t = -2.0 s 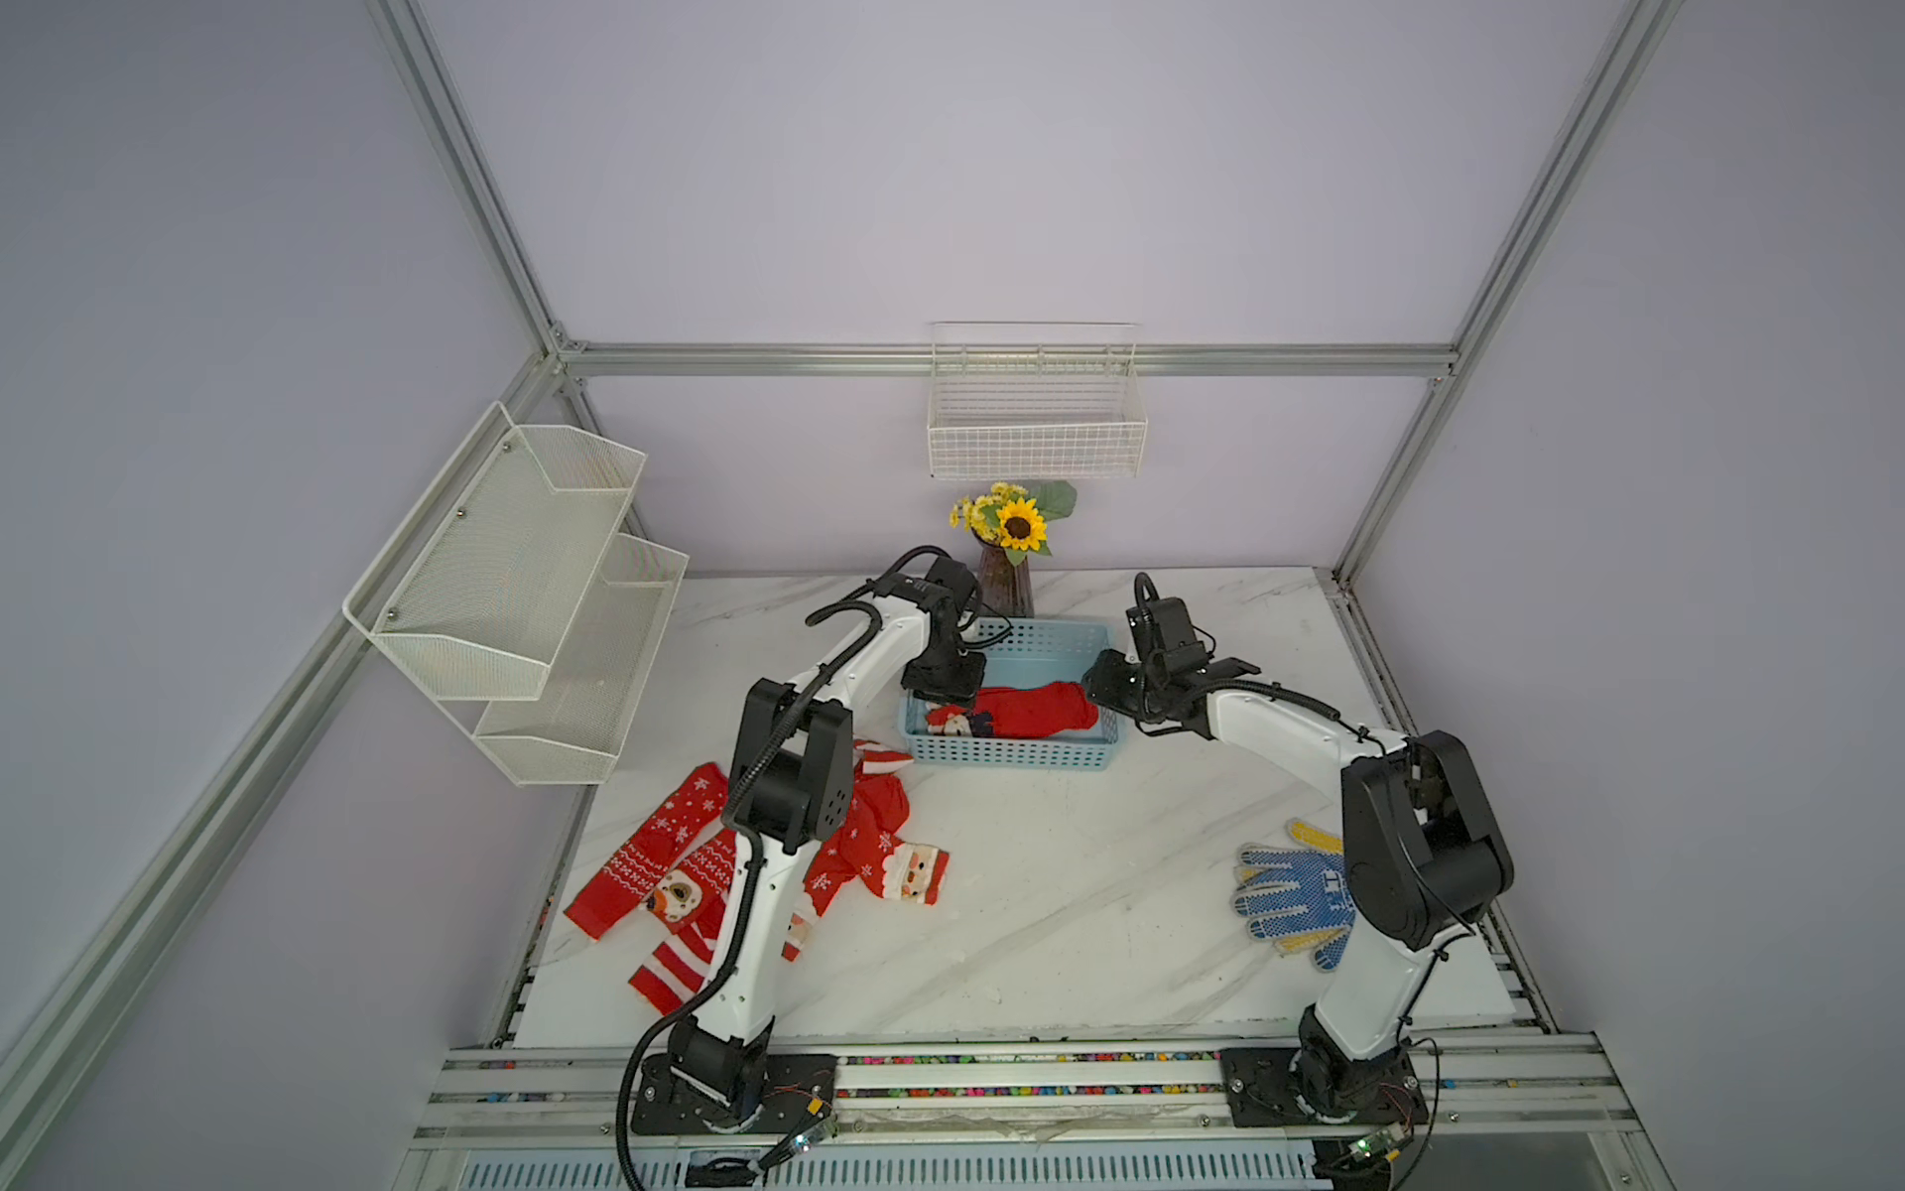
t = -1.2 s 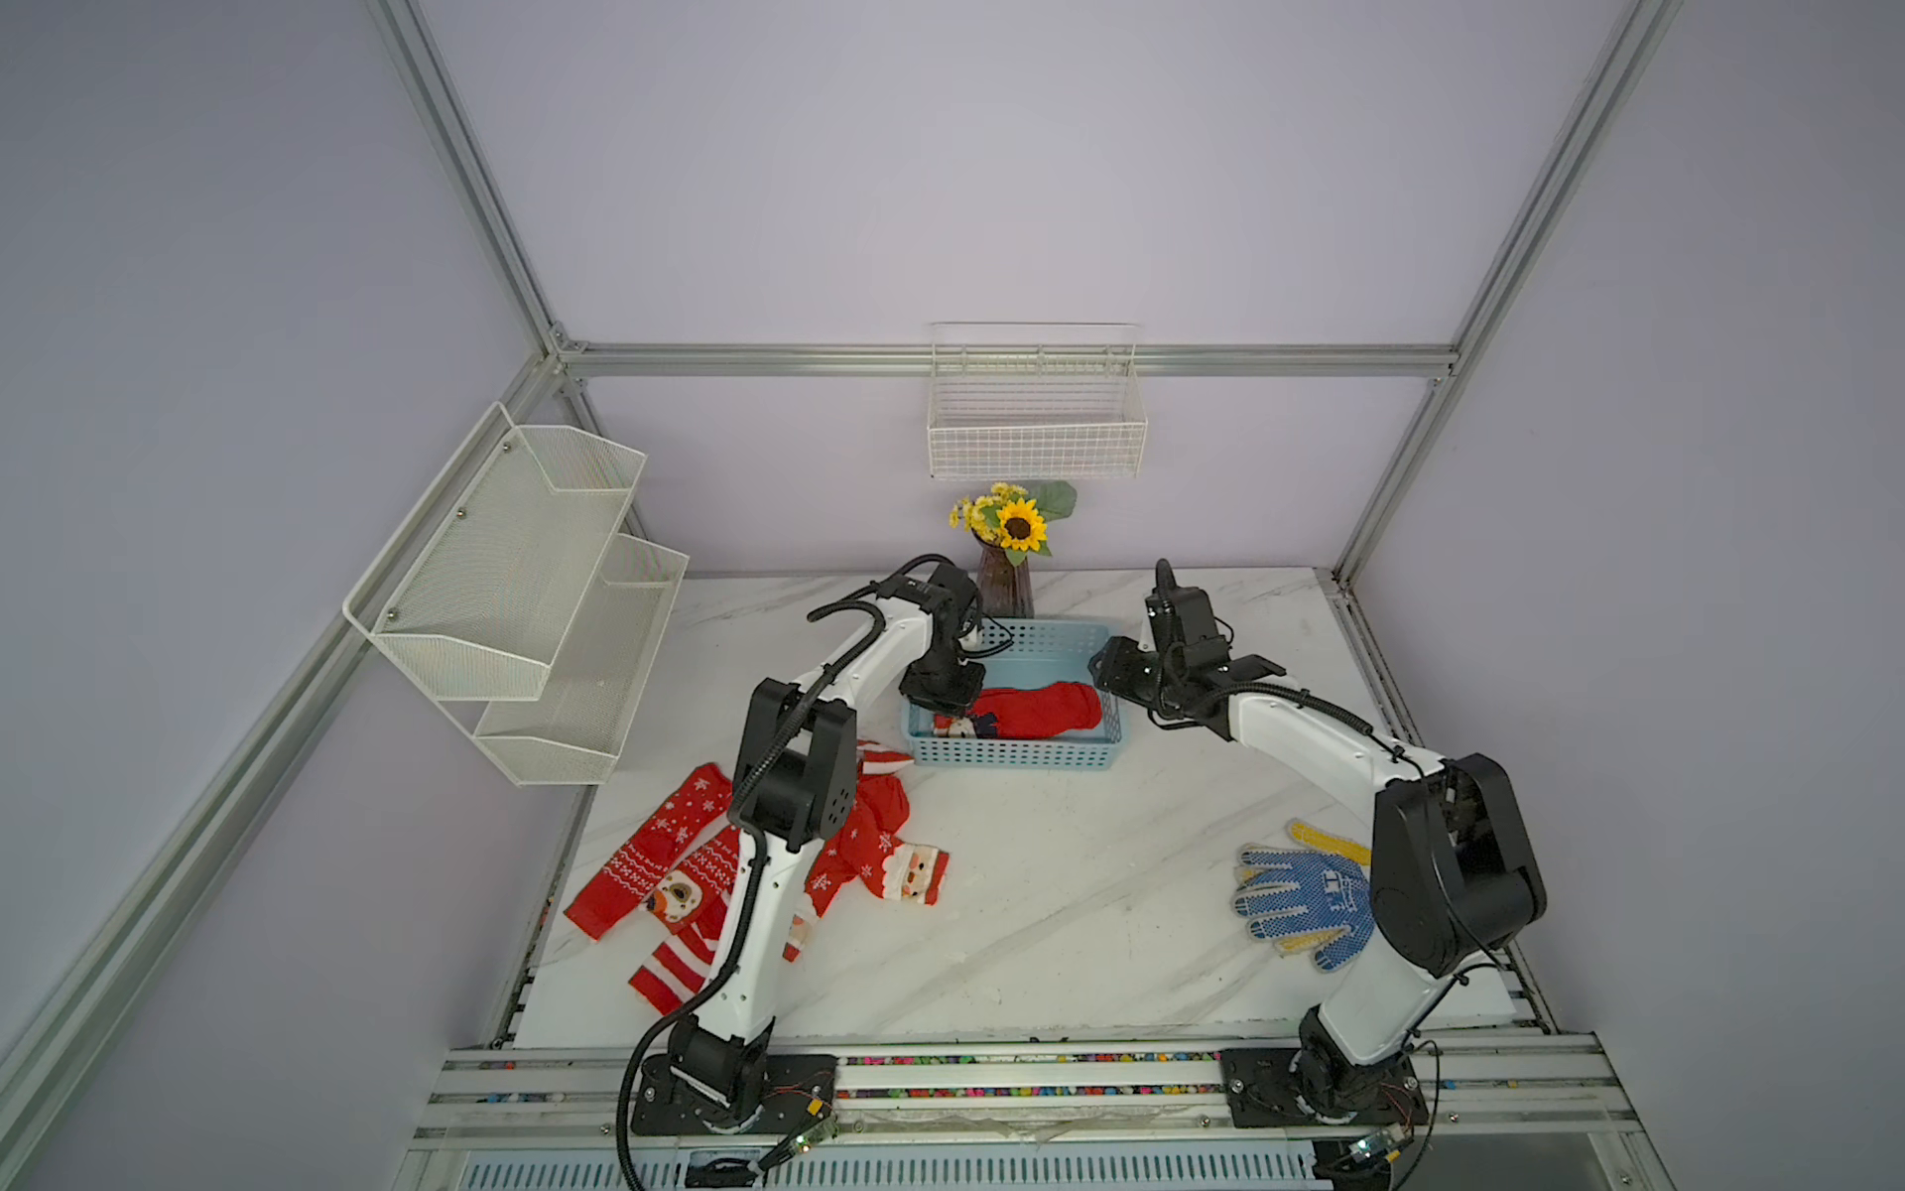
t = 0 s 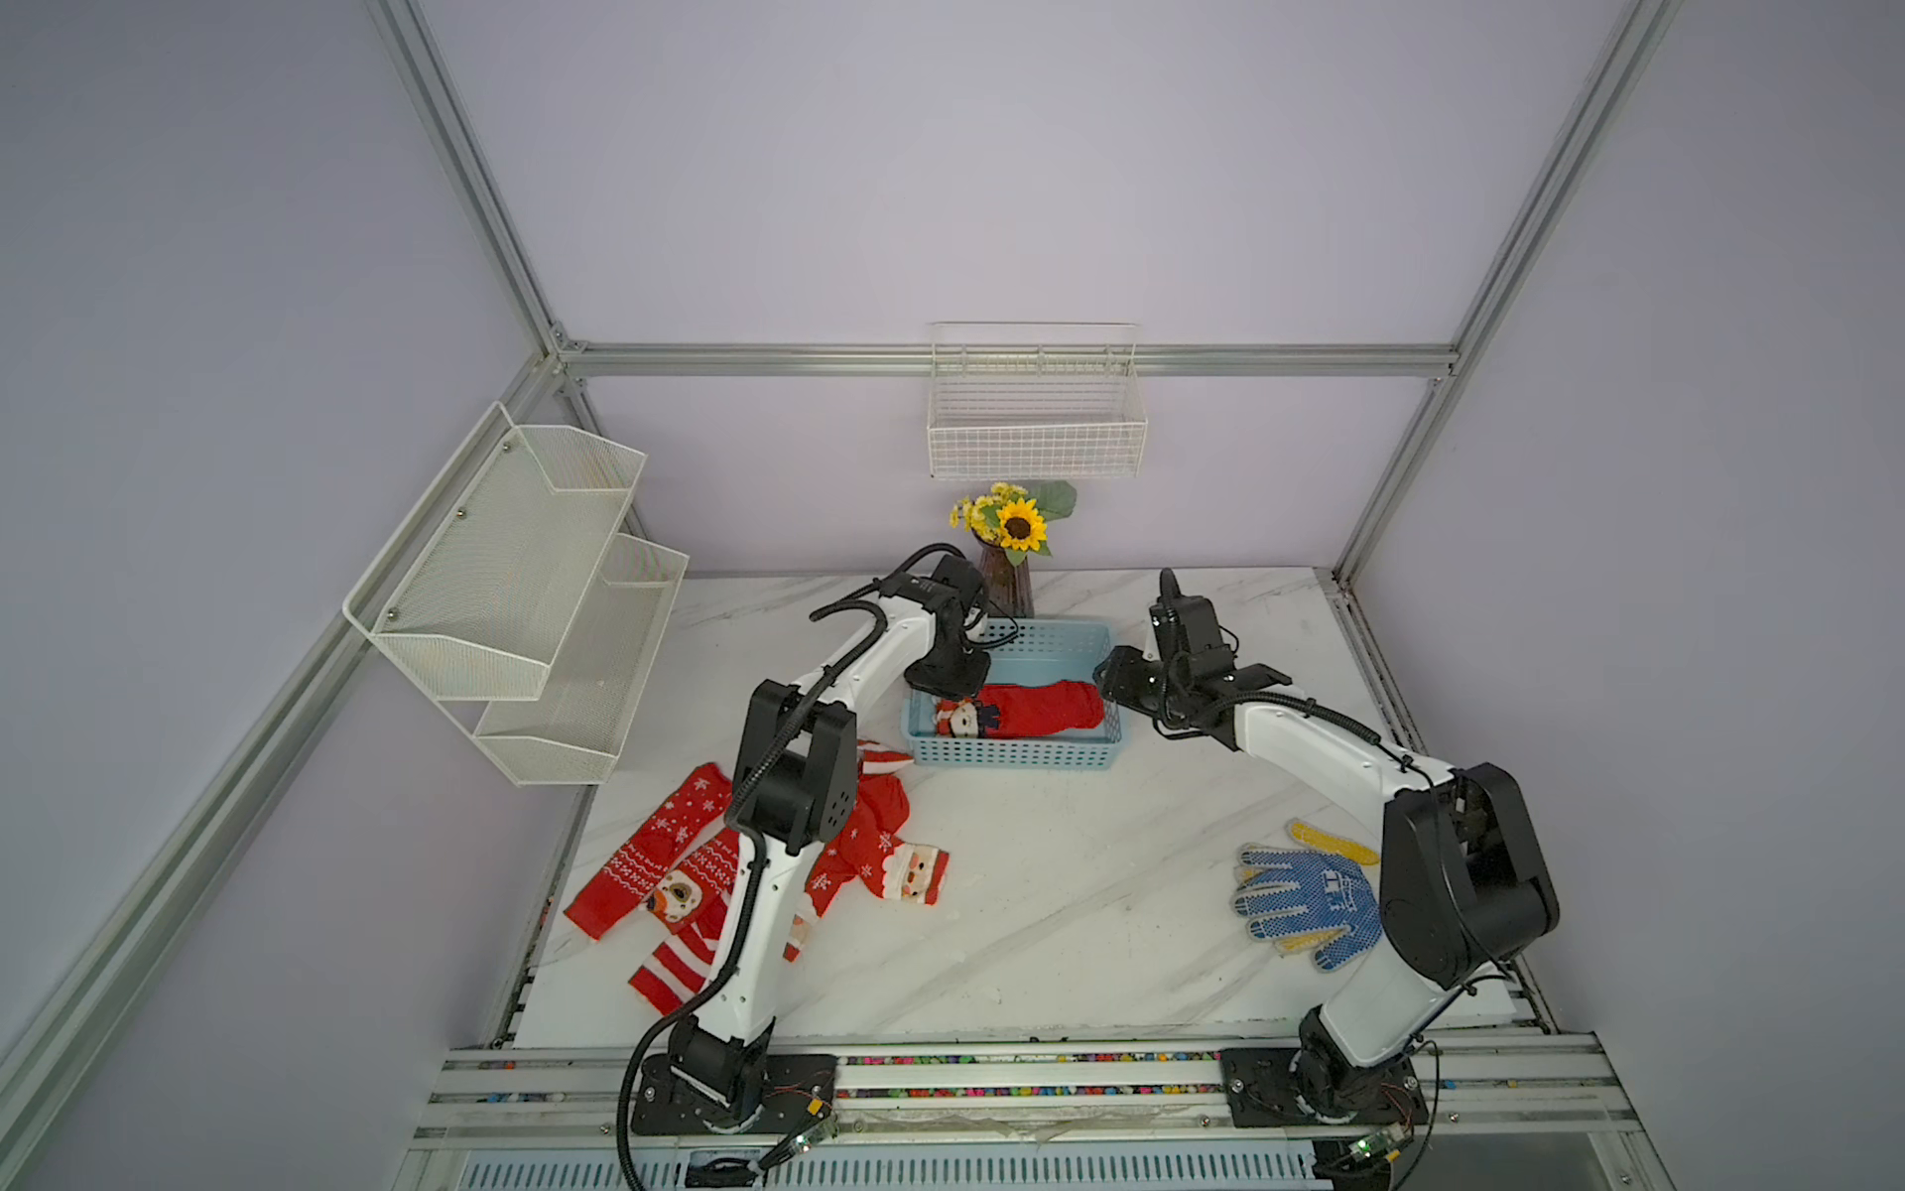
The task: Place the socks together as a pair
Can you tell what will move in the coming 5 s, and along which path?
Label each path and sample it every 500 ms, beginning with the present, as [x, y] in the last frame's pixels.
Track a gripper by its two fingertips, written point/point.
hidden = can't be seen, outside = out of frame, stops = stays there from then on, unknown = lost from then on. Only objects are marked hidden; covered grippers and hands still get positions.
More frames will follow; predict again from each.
red Santa snowflake sock: [875, 855] [875, 855] [875, 855] [875, 855] [875, 855] [875, 855] [875, 855] [873, 855] [881, 842] [941, 793] [985, 781]
robot's left gripper: [965, 695]/[966, 695] [955, 684]/[956, 684] [955, 676]/[956, 676] [947, 659]/[984, 661] [933, 663]/[975, 661] [872, 785]/[917, 776] [851, 818]/[895, 802] [849, 828]/[893, 811] [833, 815]/[878, 798] [834, 783]/[884, 775] [929, 731]/[984, 775]
robot's right gripper: [1094, 673]/[1122, 683] [1094, 676]/[1122, 687] [1097, 684]/[1125, 695] [1105, 670]/[1135, 681] [1079, 717]/[1110, 724] [976, 841]/[1006, 842] [944, 872]/[968, 874] [927, 860]/[944, 863] [935, 841]/[935, 841] [960, 753]/[960, 753] [1002, 726]/[1002, 726]

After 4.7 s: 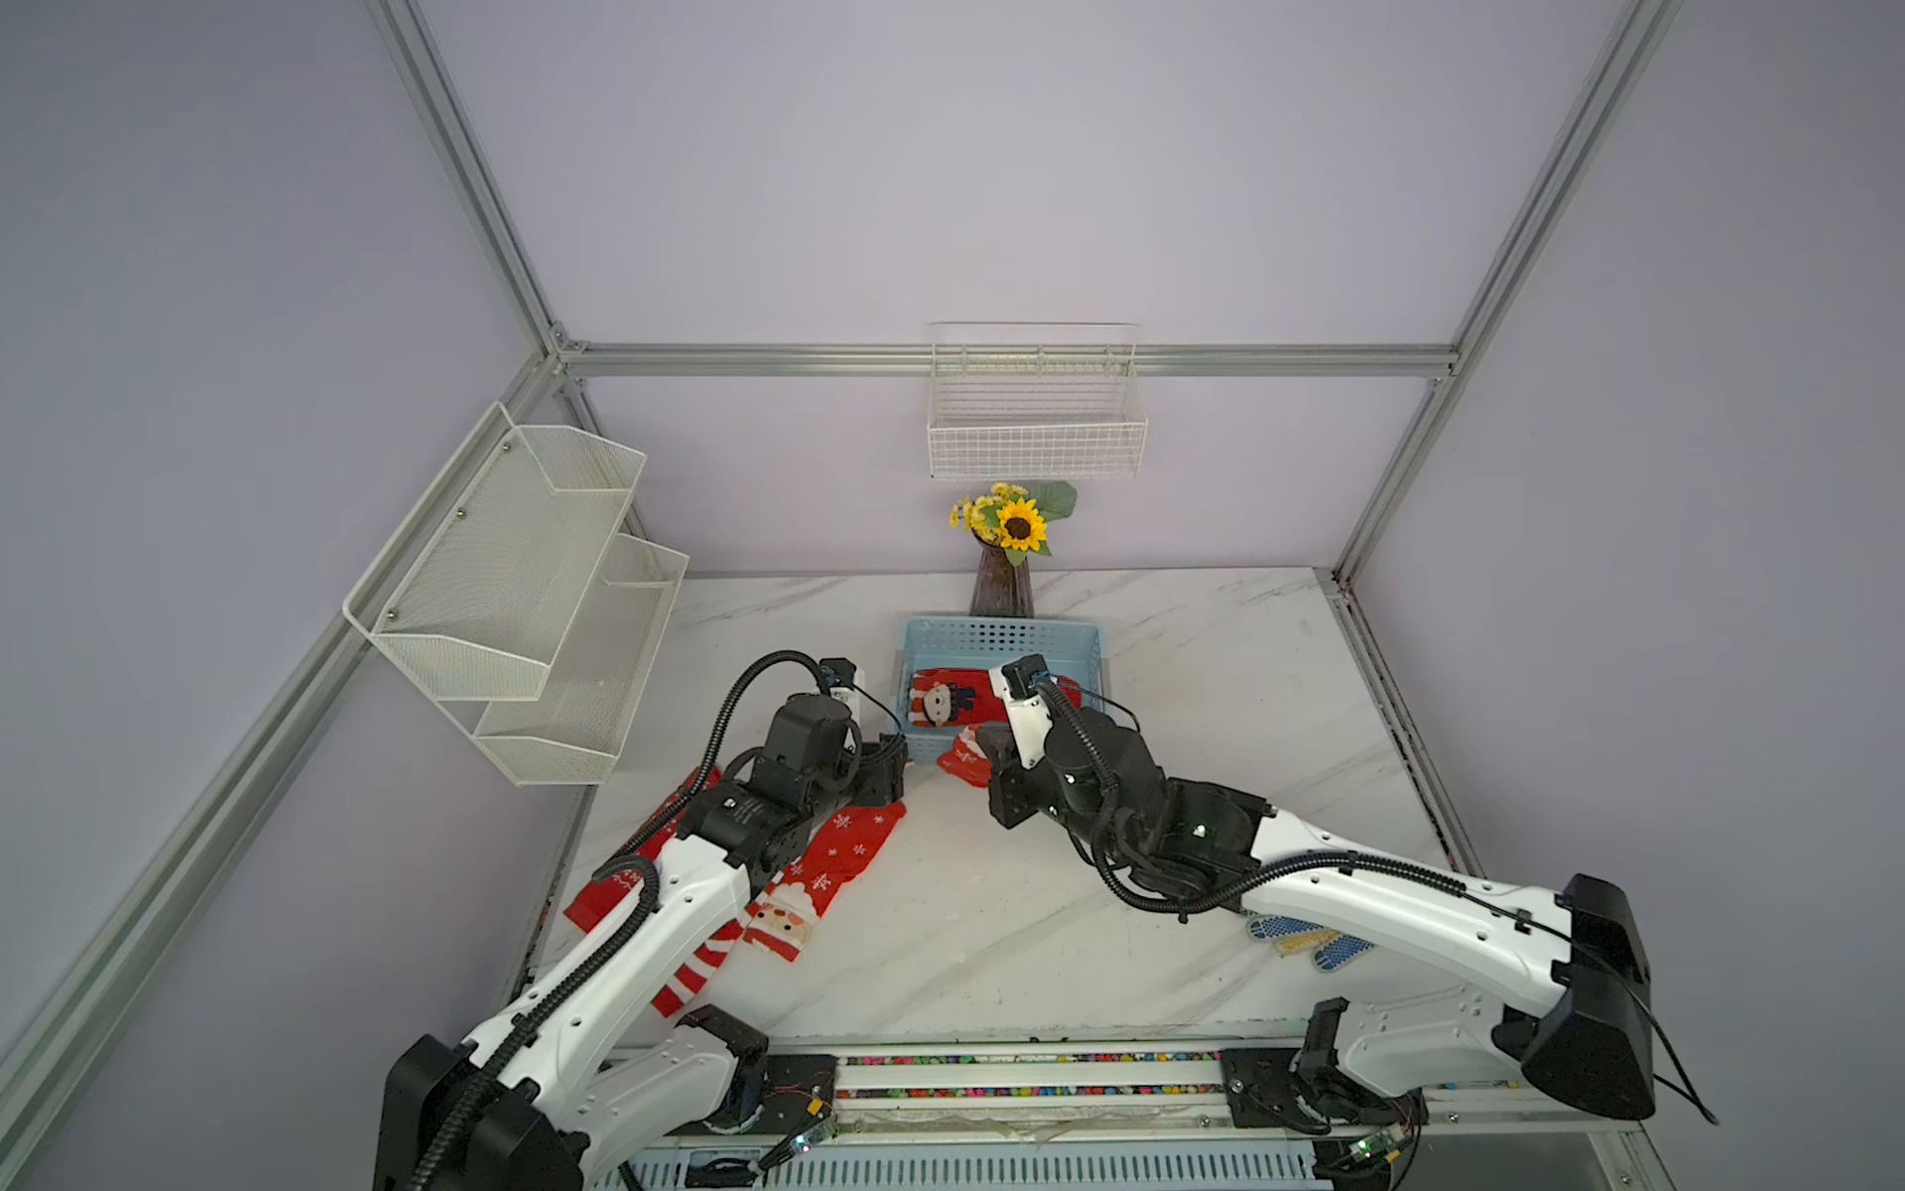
red Santa snowflake sock: [976, 765] [991, 791] [997, 801] [1022, 802] [1040, 809] [1019, 823] [998, 837] [994, 840] [994, 840] [997, 840] [1012, 838]
robot's left gripper: [856, 747]/[908, 749] [945, 721]/[993, 781] [989, 738]/[1011, 780] [1037, 759]/[1038, 761] [1108, 777]/[1109, 778] [939, 815]/[995, 799] [842, 840]/[919, 813] [827, 845]/[898, 812] [814, 874]/[882, 839] [785, 893]/[846, 854] [776, 906]/[832, 864]
robot's right gripper: [977, 737]/[977, 736] [1014, 734]/[1014, 733] [1017, 750]/[1017, 750] [1033, 742]/[1062, 722] [1167, 703]/[1216, 701] [1137, 752]/[1186, 751] [1084, 855]/[1122, 859] [1071, 875]/[1098, 882] [1082, 855]/[1094, 859] [1077, 867]/[1087, 870] [1117, 837]/[1127, 842]

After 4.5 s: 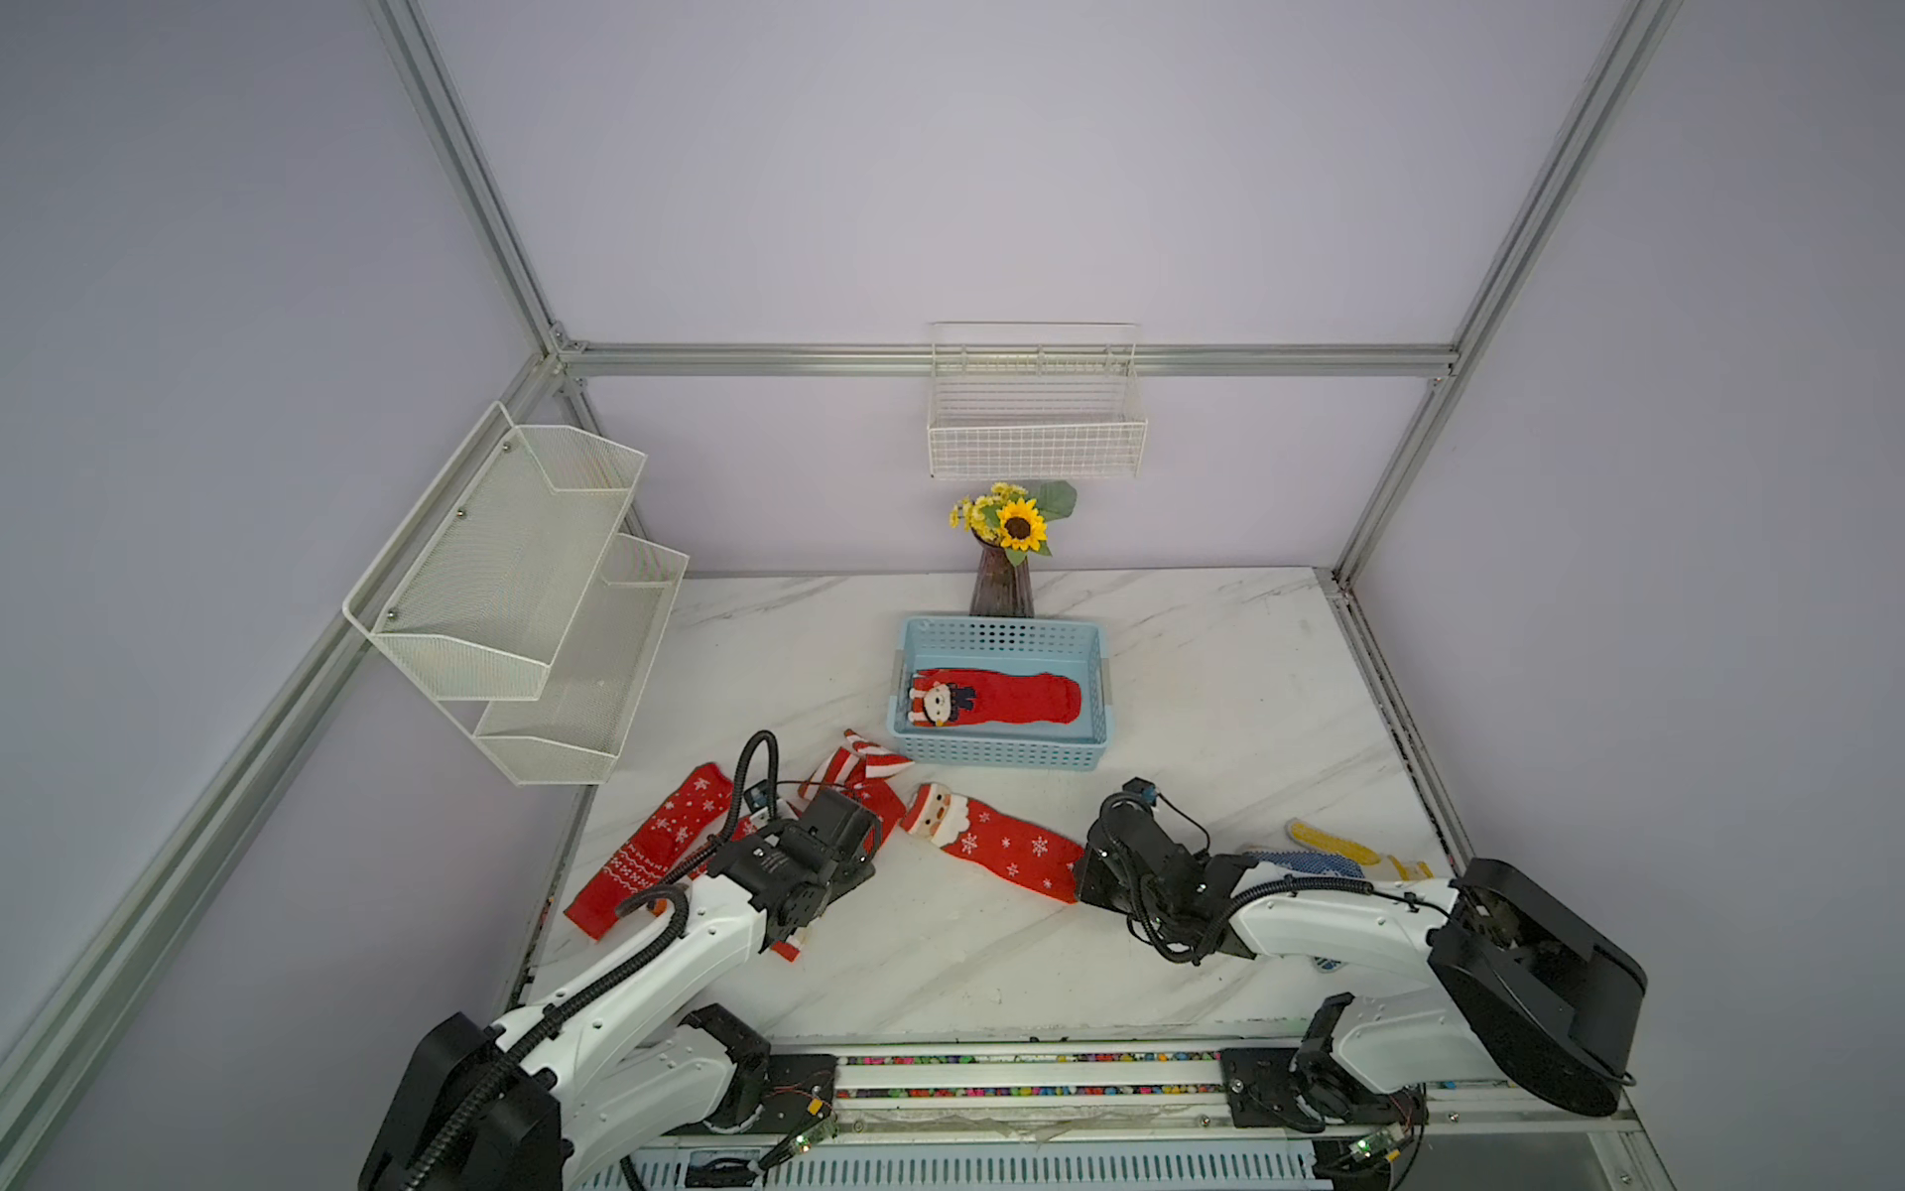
red Santa snowflake sock: [997, 840] [1012, 838] [1027, 837] stops
red Santa snowflake sock: [830, 863] [830, 863] [830, 863] [830, 864] [830, 868] [826, 855] [787, 825] [918, 783] [1038, 762] [1117, 772] [1060, 825]
robot's left gripper: [785, 893]/[846, 854] [776, 906]/[832, 864] [767, 921]/[811, 882] [763, 951]/[801, 912] [774, 948]/[797, 922] [779, 892]/[787, 884] [756, 752]/[770, 747] [912, 725]/[923, 724] [1052, 734]/[1062, 735] [1119, 732]/[1130, 731] [913, 827]/[978, 799]
robot's right gripper: [1077, 867]/[1087, 870] [1117, 837]/[1127, 842] [1112, 812]/[1126, 817] [1113, 813]/[1126, 818] [1114, 815]/[1127, 820] [1115, 812]/[1129, 817] [1116, 797]/[1130, 802] [1148, 791]/[1164, 797] [1197, 778]/[1214, 786] [1223, 777]/[1241, 785] [1196, 796]/[1217, 805]

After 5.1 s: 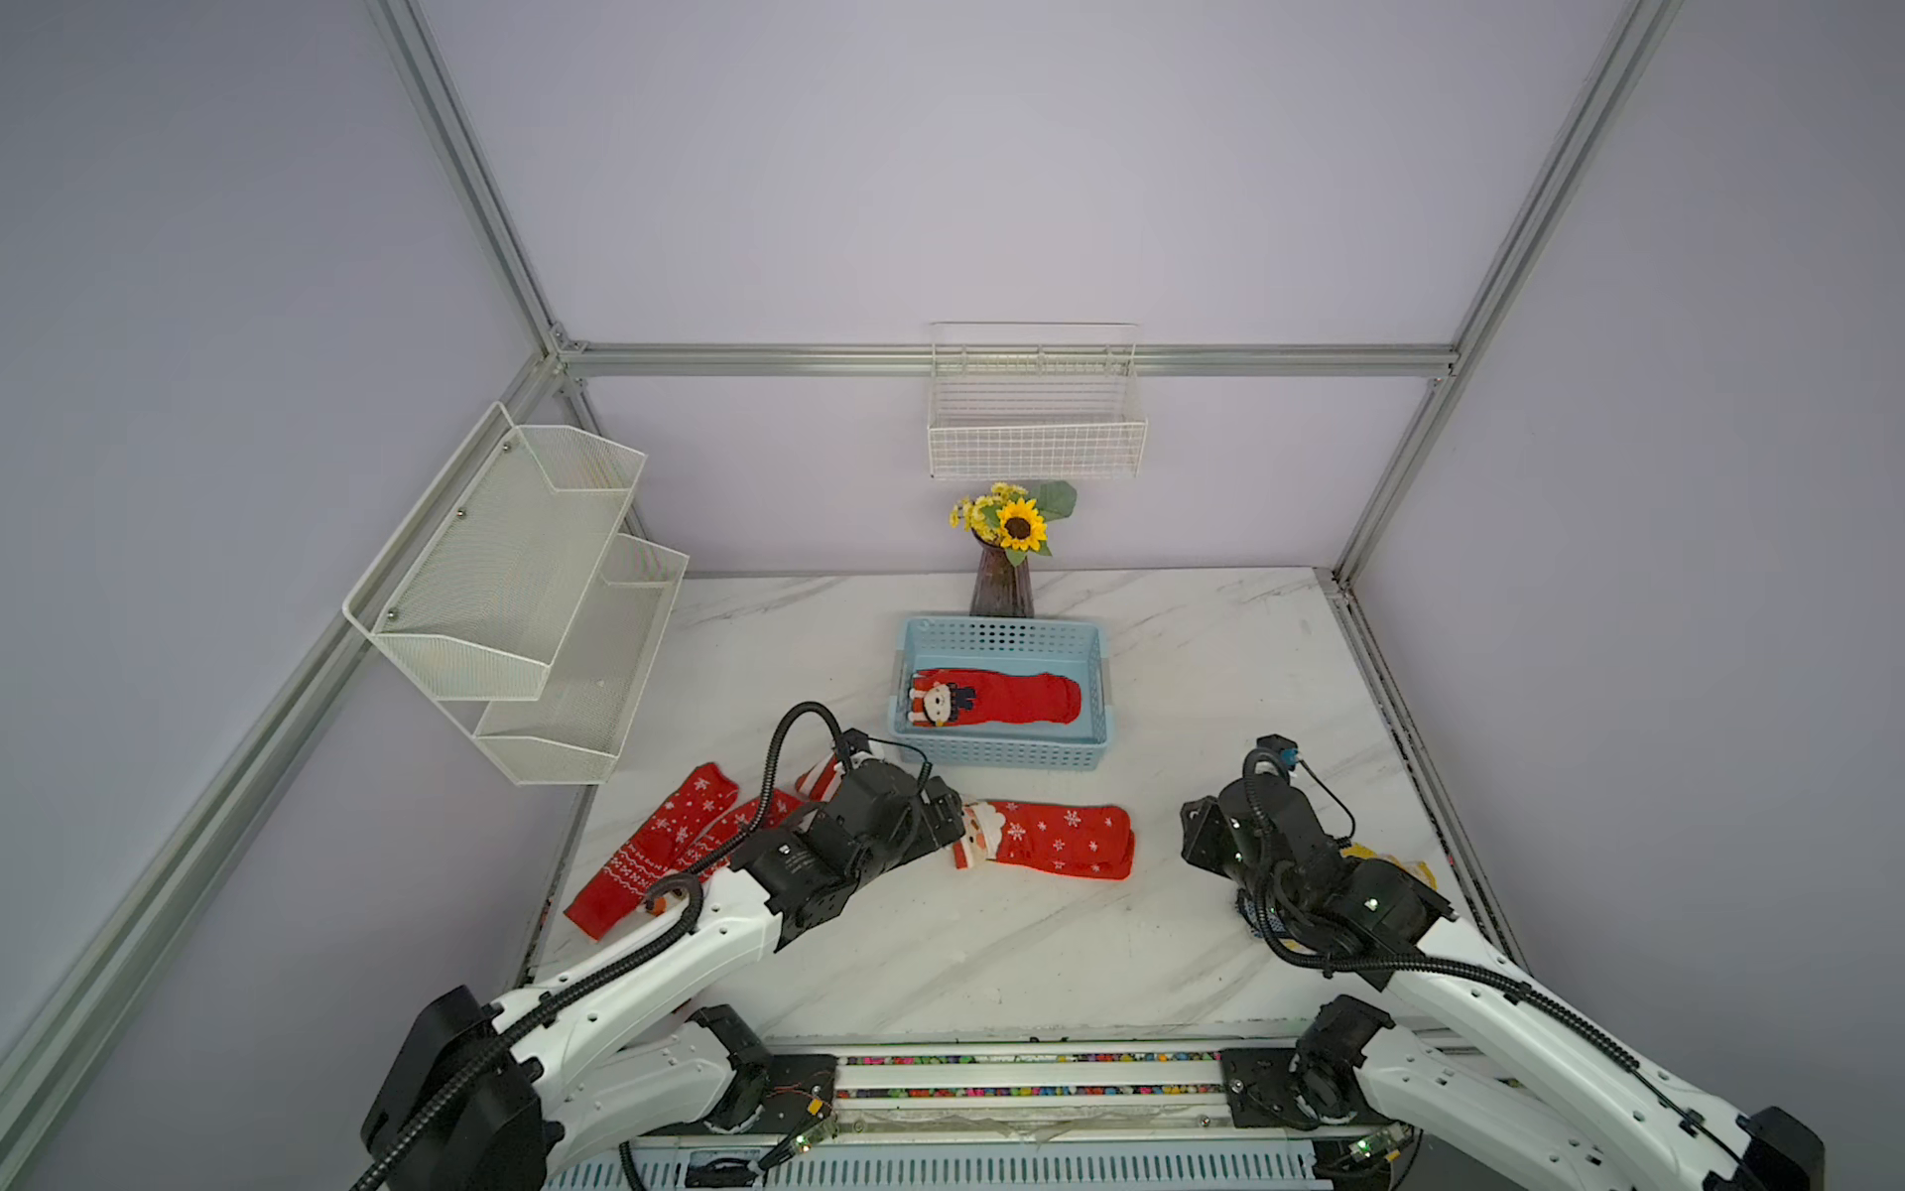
robot's left gripper: [895, 829]/[959, 800] [917, 853]/[964, 838] [938, 871]/[972, 858] [950, 872]/[977, 861] [960, 869]/[969, 865] [966, 847]/[967, 847] [949, 846]/[951, 846] [928, 855]/[929, 855] stops
robot's right gripper: [1184, 809]/[1205, 817] [1141, 823]/[1160, 831] [1130, 806]/[1148, 813] [1123, 811]/[1141, 818] [1120, 805]/[1129, 808] [1117, 788]/[1118, 788] [1097, 804]/[1109, 808] [1092, 806]/[1107, 811] stops

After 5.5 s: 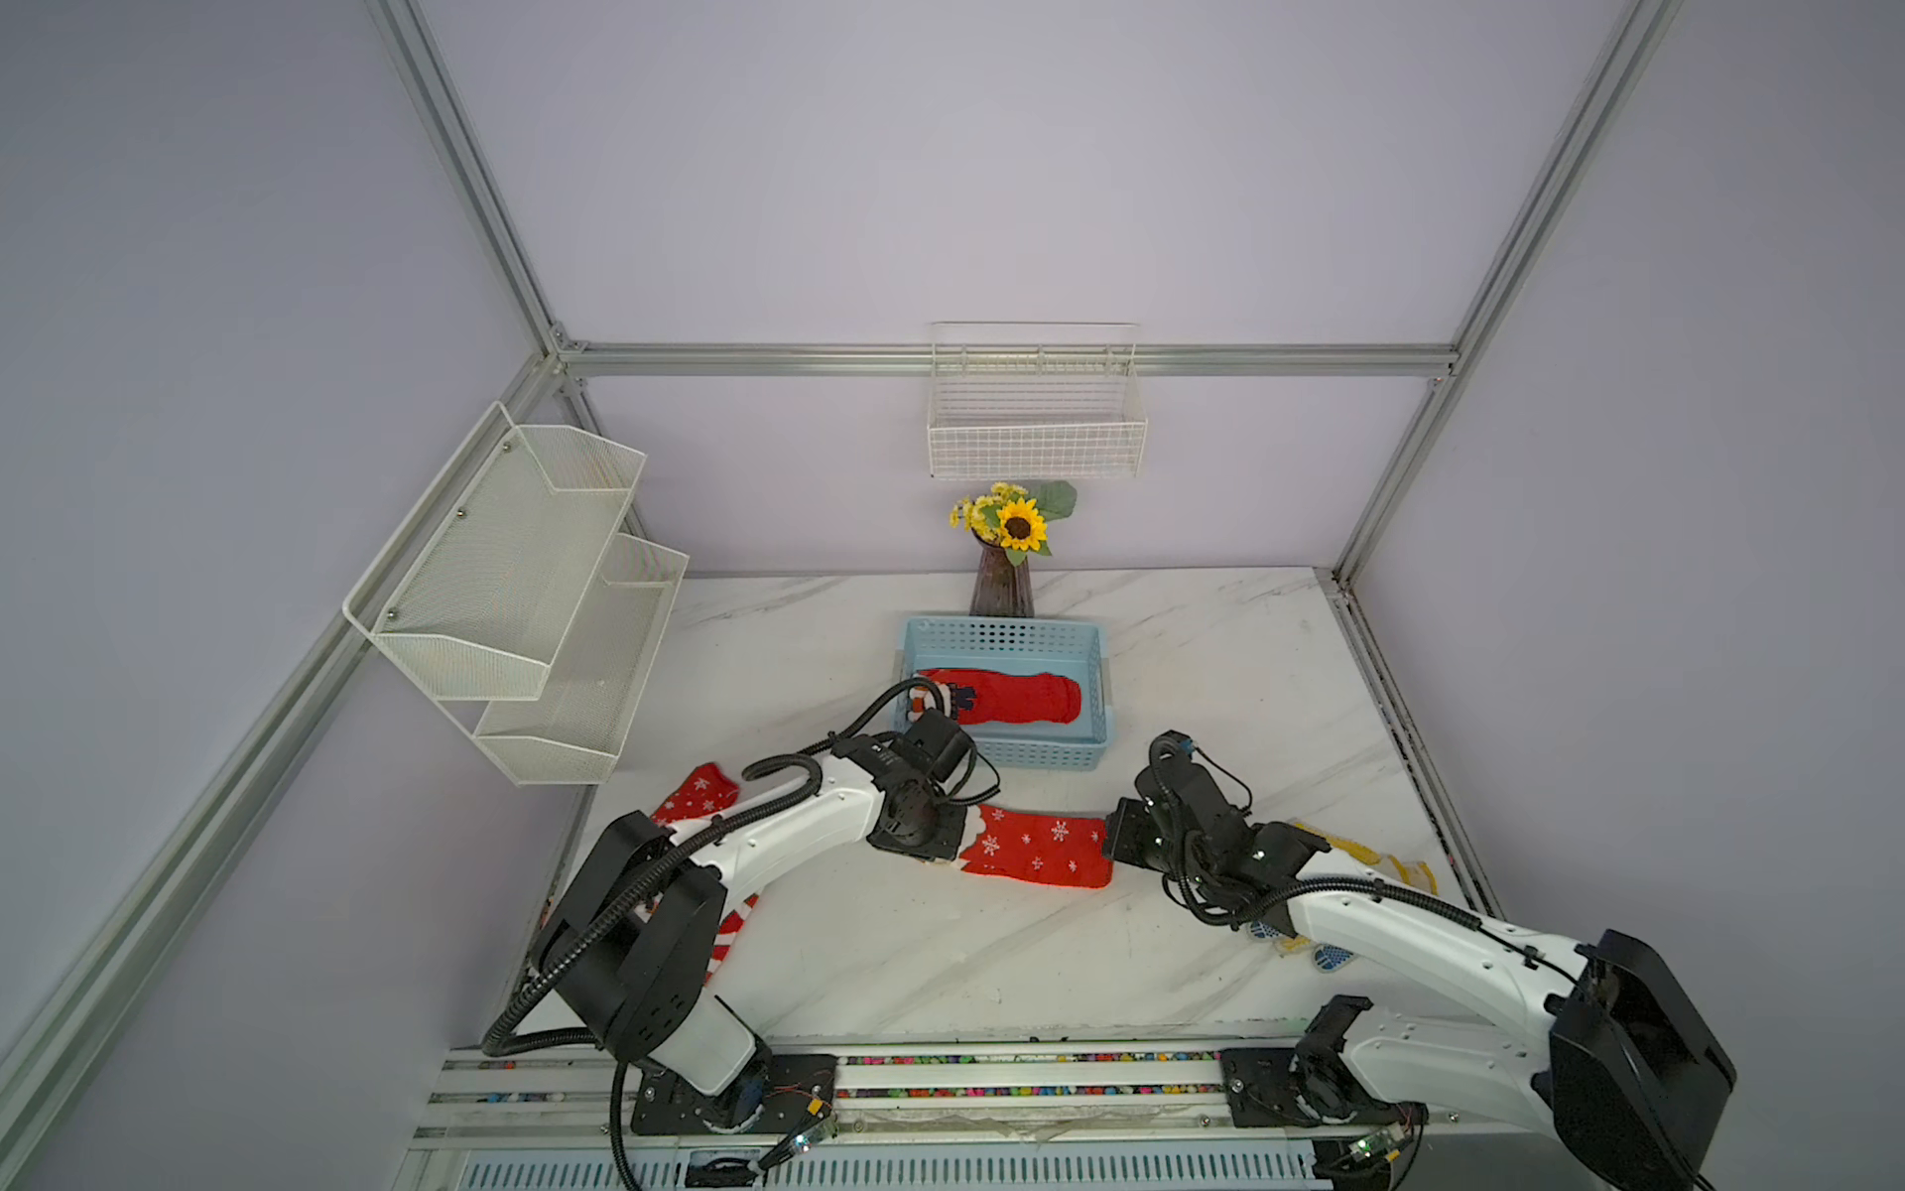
red Santa snowflake sock: [1021, 846] [1021, 849] [1021, 849] [1018, 849] [1018, 849] [1016, 849] [1009, 816] [1000, 717] [995, 691] stops
red Santa snowflake sock: [1021, 849] [1021, 849] [1021, 849] [1018, 849] [1018, 849] [1016, 849] [1009, 813] [1000, 714] [995, 688] stops
robot's left gripper: [936, 843]/[937, 843] [934, 847]/[938, 848] [907, 833]/[959, 843] [902, 821]/[959, 826] [907, 843]/[949, 845] [931, 849]/[932, 849] [919, 827]/[920, 827] [908, 696]/[909, 696] [912, 681]/[914, 681] [922, 686]/[923, 686] [909, 663]/[975, 674]
robot's right gripper: [1108, 823]/[1108, 823] [1111, 832]/[1111, 832] [1091, 819]/[1124, 826] [1090, 852]/[1129, 861] [1084, 853]/[1117, 861] [1095, 853]/[1096, 853] [1085, 794]/[1086, 794] [1071, 684]/[1072, 685] [1059, 672]/[1060, 672] [1065, 669]/[1066, 669] [1045, 652]/[1083, 656]

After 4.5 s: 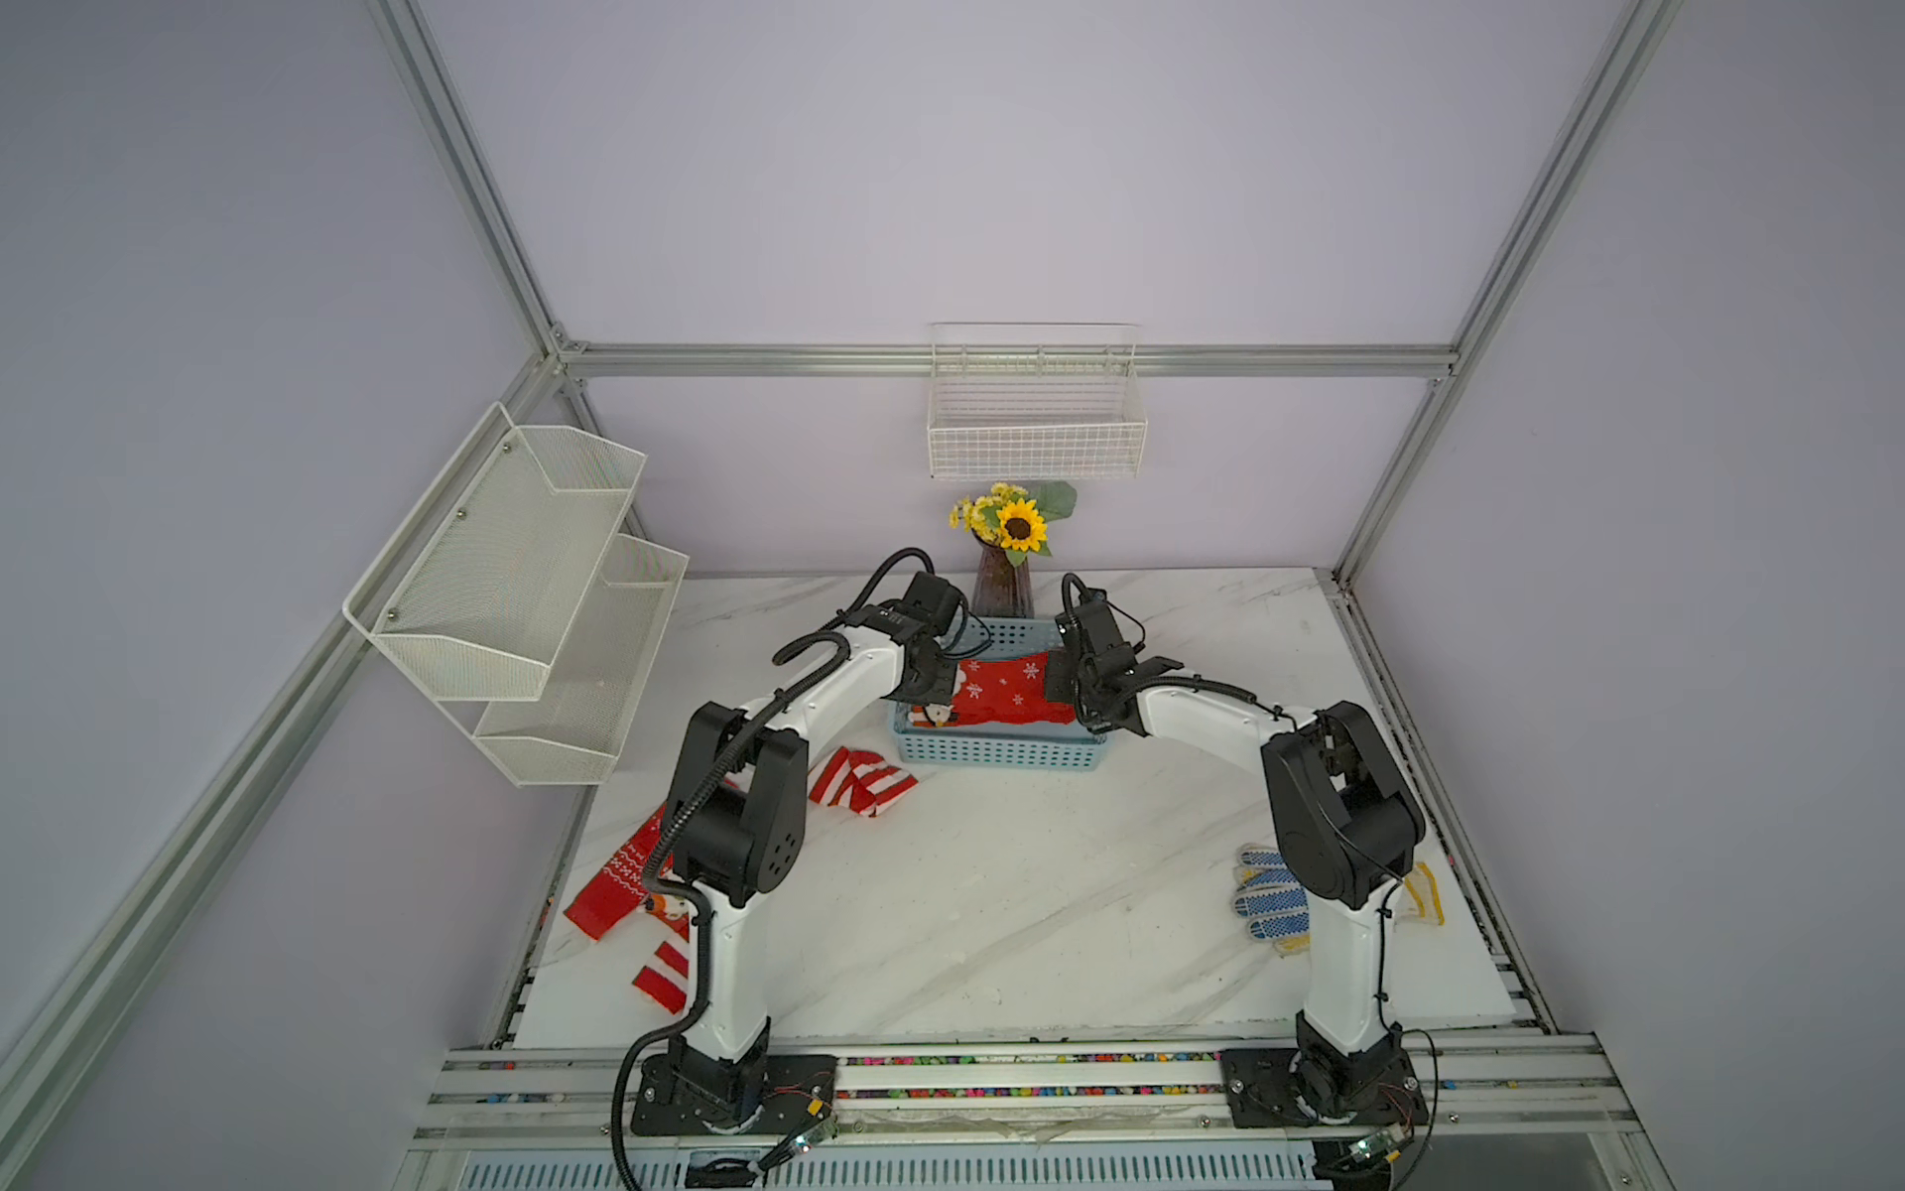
red and white striped sock: [860, 780] [860, 780] [860, 780] [860, 780] [860, 780] [860, 780] [865, 771] [878, 747] [950, 806] [1021, 864] [1045, 883]
robot's left gripper: [922, 686]/[923, 686] [909, 663]/[975, 674] [878, 648]/[953, 643] [849, 772]/[899, 754] [852, 782]/[886, 764] [856, 786]/[883, 768] [877, 773]/[877, 772] [873, 721]/[874, 721] [982, 715]/[983, 716] [1050, 756]/[1058, 763] [1039, 755]/[1050, 765]
robot's right gripper: [1065, 669]/[1066, 669] [1045, 652]/[1083, 656] [1108, 655]/[1147, 663] [1146, 722]/[1185, 728] [1150, 745]/[1187, 750] [1150, 750]/[1187, 756] [1151, 741]/[1188, 747] [1163, 744]/[1201, 750] [1163, 725]/[1202, 731] [1132, 738]/[1161, 728] [1109, 745]/[1138, 737]

